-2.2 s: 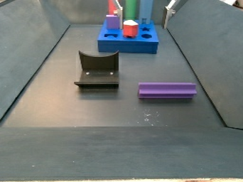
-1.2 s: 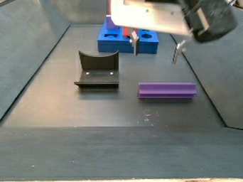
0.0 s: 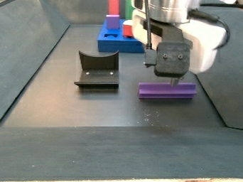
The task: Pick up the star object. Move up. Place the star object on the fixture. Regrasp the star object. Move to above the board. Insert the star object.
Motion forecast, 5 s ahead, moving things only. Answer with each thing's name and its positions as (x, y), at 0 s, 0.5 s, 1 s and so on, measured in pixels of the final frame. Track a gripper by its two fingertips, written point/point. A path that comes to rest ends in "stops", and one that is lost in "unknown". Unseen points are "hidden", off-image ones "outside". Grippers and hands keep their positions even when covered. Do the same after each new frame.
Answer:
purple star-shaped bar: (167, 90) (167, 90) (167, 90) (167, 90) (167, 90) (167, 90) (167, 90) (167, 89) (166, 88) (165, 87) (167, 79)
gripper: (149, 67)/(172, 83) (161, 73)/(180, 92) (164, 76)/(176, 96) (164, 80)/(175, 100) (166, 81)/(175, 100) (158, 80)/(165, 100) (150, 84)/(155, 103) (151, 89)/(153, 98) (150, 88)/(153, 96) (149, 86)/(151, 95) (151, 78)/(154, 87)

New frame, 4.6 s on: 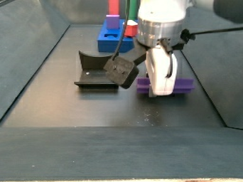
purple star-shaped bar: (165, 86) (168, 77) (170, 67) (173, 56) (178, 40) (169, 29) (151, 27) (133, 28) (118, 23) (107, 16) (104, 16)
gripper: (149, 85)/(152, 93) (151, 76)/(154, 85) (152, 67)/(155, 76) (154, 56)/(157, 65) (157, 43)/(161, 51) (151, 31)/(157, 38) (134, 32)/(142, 37) (119, 33)/(131, 37) (106, 28)/(120, 31) (98, 23)/(114, 25) (96, 23)/(112, 23)

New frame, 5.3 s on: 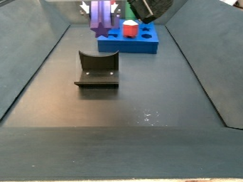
purple star-shaped bar: (101, 17) (101, 30) (102, 43) (99, 55) stops
gripper: (93, 23)/(109, 23) (91, 26)/(107, 25) (95, 47)/(109, 47) (96, 64)/(108, 64) (86, 70)/(113, 70) (83, 57)/(112, 58) (79, 41)/(111, 41) (75, 14)/(107, 13) outside outside outside

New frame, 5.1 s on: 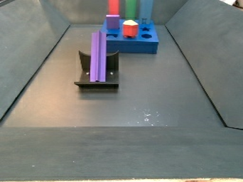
purple star-shaped bar: (98, 57) (98, 57) (98, 57) (98, 57) (98, 57) (98, 54) (95, 44) (90, 21) (91, 4) hidden hidden
gripper: outside outside outside (80, 7)/(112, 5) (83, 28)/(112, 26) (85, 44)/(112, 42) (90, 32)/(102, 32) (85, 8)/(99, 10) outside outside outside

